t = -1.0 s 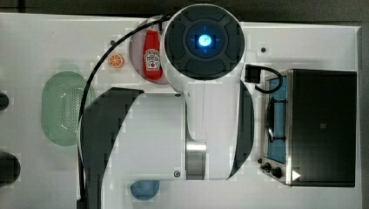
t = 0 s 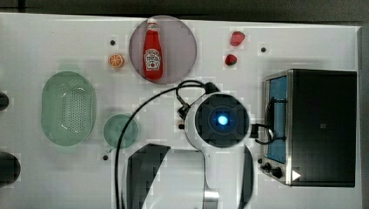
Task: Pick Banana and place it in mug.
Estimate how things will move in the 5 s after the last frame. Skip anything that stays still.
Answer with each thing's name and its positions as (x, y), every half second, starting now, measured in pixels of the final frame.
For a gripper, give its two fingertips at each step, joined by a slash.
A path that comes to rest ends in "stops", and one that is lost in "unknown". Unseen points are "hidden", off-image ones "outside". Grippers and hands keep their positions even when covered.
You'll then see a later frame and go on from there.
peeled yellow banana: (189, 122) (189, 122) hidden hidden hidden hidden (171, 105) (112, 120) (116, 127) hidden hidden
gripper: (212, 145)/(189, 121) (213, 126)/(188, 112) (204, 130)/(181, 121) (196, 136)/(176, 129) (192, 128)/(182, 125) (195, 120)/(183, 115) (165, 122)/(148, 115) (94, 143)/(82, 137) (113, 135)/(102, 127) (125, 139)/(105, 123) (126, 131)/(103, 110)

